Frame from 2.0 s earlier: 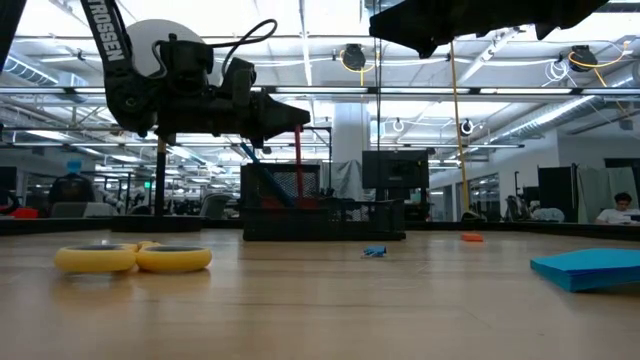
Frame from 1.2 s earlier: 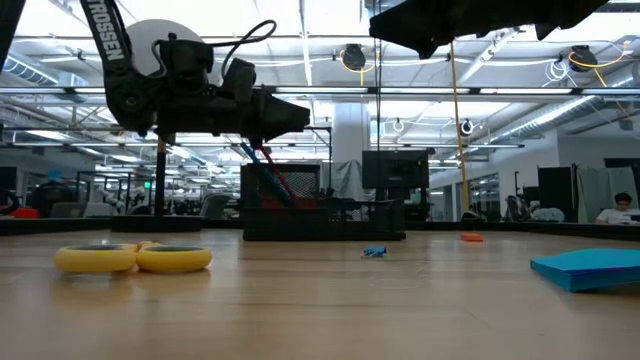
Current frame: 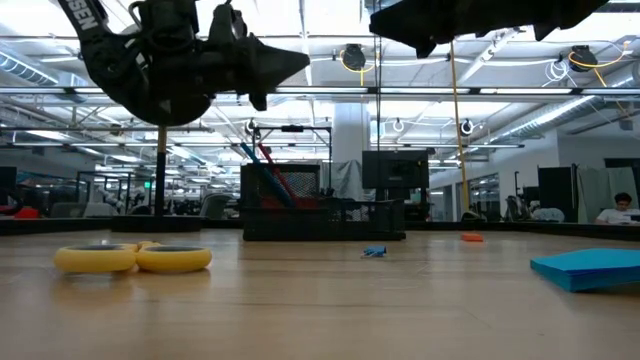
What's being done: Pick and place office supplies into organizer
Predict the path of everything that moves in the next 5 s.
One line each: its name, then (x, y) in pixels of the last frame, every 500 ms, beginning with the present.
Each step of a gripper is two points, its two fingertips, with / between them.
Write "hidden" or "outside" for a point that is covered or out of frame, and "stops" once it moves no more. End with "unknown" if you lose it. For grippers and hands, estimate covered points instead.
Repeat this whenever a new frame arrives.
robot's left gripper: (308, 59)/(307, 58) (306, 35)/(305, 33) outside (268, 4)/(268, 4) (271, 26)/(271, 26) (271, 24)/(271, 24) (267, 5)/(267, 5) outside outside outside outside
robot's right gripper: (369, 18)/(368, 26) (369, 13)/(369, 13) (370, 6)/(370, 6) outside (379, 14)/(379, 14) (377, 16)/(377, 16) (377, 14)/(377, 14) outside outside outside outside

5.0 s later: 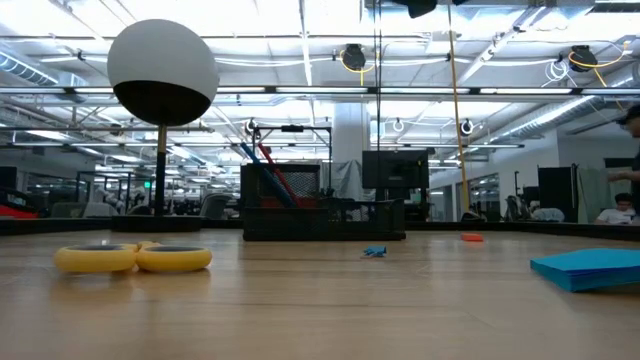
blue binder clip: (375, 251) (375, 251) (375, 251) (375, 251) (375, 251) (376, 251) (378, 251) (379, 246) (366, 215) (330, 191) (304, 181)
robot's right gripper: outside (371, 32)/(354, 44) (389, 126)/(364, 132) (371, 186)/(344, 187) (379, 220)/(346, 219) (389, 250)/(354, 247) (396, 247)/(377, 247) (390, 241)/(380, 241) (362, 192)/(354, 192) (327, 182)/(322, 181) (305, 178)/(302, 176)

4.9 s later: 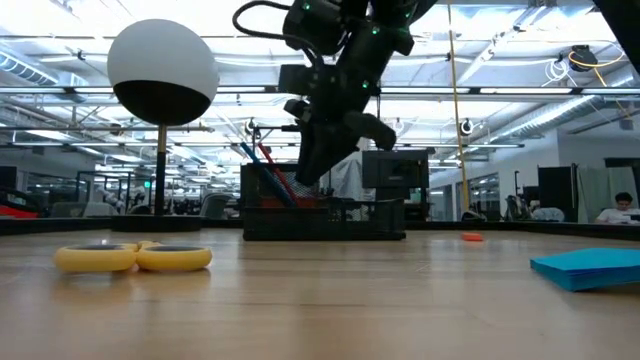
robot's right gripper: (305, 178)/(302, 176) (303, 177)/(300, 175) (305, 178)/(300, 173) (318, 184)/(309, 178) (337, 160)/(328, 155) (367, 128)/(364, 128) (391, 133)/(398, 135) (411, 140)/(424, 141) (457, 188)/(476, 186) (439, 210)/(460, 210) (456, 209)/(482, 207)

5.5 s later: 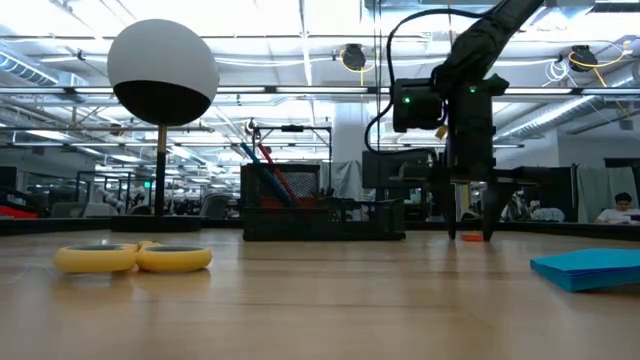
orange eraser: (472, 237) (472, 237) (472, 237) (457, 223) (415, 189) (368, 158) (337, 127) (317, 145) (311, 152) (293, 164) (290, 182)
robot's right gripper: (462, 246)/(494, 247) (461, 238)/(481, 239) (466, 238)/(476, 238) (456, 219)/(464, 220) (416, 186)/(423, 189) (362, 148)/(368, 153) (334, 116)/(338, 122) (322, 144)/(325, 148) (318, 153)/(320, 155) (297, 158)/(299, 160) (302, 189)/(304, 190)

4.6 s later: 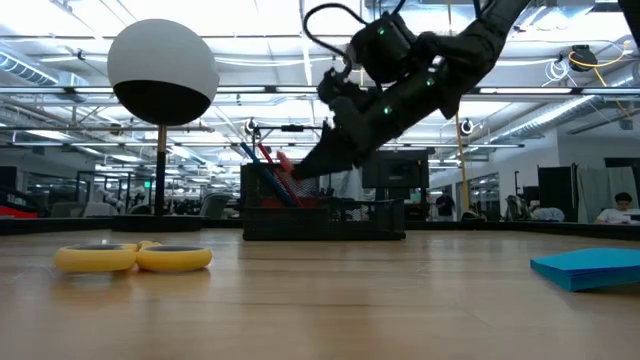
orange eraser: (289, 167) (290, 186) hidden (293, 233) stops
robot's right gripper: (297, 169)/(299, 170) (303, 189)/(305, 190) (302, 189)/(308, 190) (283, 161)/(290, 163) (278, 111)/(284, 119) (265, 61)/(268, 71) (273, 46)/(272, 60) (328, 79)/(321, 95) (434, 62)/(414, 95) (568, 108)/(544, 138) (632, 199)/(605, 224)

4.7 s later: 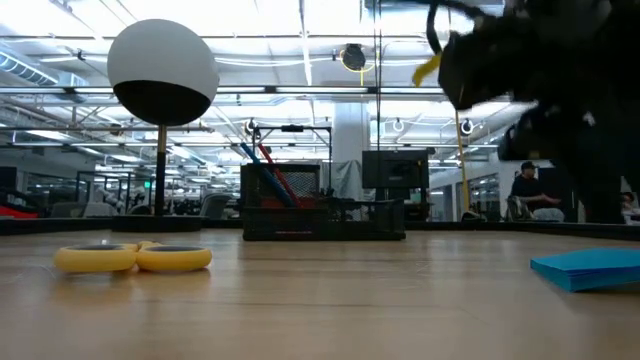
blue sticky note pad: (595, 268) (592, 267) (590, 267) (592, 268) (604, 273) (622, 280) (628, 283) (633, 286) stops
robot's right gripper: (616, 157)/(588, 186) (624, 199)/(599, 224) (576, 177)/(559, 202) (565, 202)/(549, 221) (608, 201)/(584, 231) (637, 213)/(625, 224) (631, 219)/(630, 219) outside/(635, 207) (632, 181)/(605, 218) (596, 190)/(582, 221) (630, 196)/(614, 226)

